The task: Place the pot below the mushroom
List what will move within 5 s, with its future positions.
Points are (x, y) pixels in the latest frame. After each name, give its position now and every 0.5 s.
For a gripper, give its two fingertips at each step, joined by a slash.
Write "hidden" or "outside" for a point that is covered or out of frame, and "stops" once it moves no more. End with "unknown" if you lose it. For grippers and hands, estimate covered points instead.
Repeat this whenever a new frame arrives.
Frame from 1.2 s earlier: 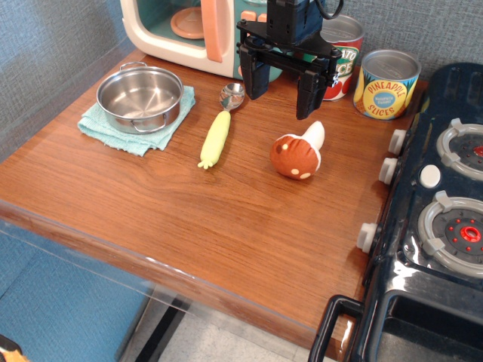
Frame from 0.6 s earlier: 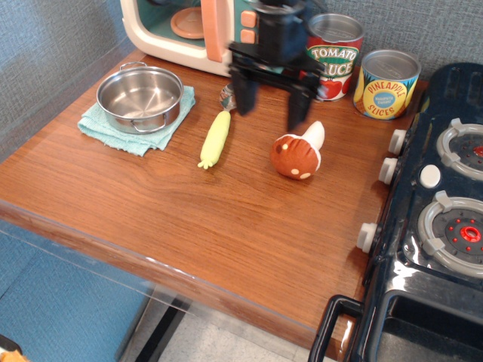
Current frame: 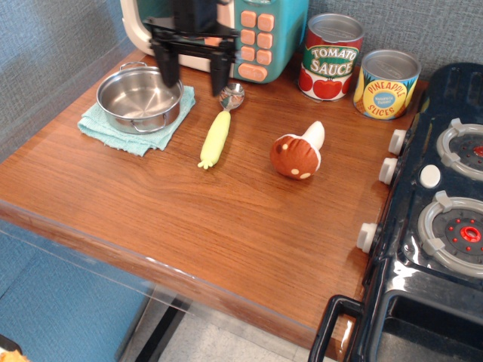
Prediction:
small steel pot: (140, 99) (140, 99) (140, 99) (140, 99) (152, 104) (170, 117) (204, 162) (227, 200) (220, 212) (225, 217) (226, 218)
black robot gripper: (170, 87)/(218, 95) (150, 86)/(195, 98) (158, 102)/(195, 110) (168, 111)/(187, 117) (180, 111)/(193, 117) (197, 120)/(209, 126) (231, 172)/(242, 178) (256, 217)/(267, 222) (251, 232)/(267, 242) (250, 240)/(284, 261) (242, 209)/(297, 244)

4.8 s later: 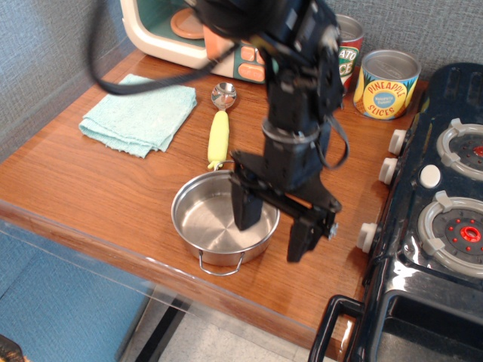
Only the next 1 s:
black robot gripper: (245, 228)/(294, 262) (240, 205)/(296, 239) (239, 201)/(295, 235)

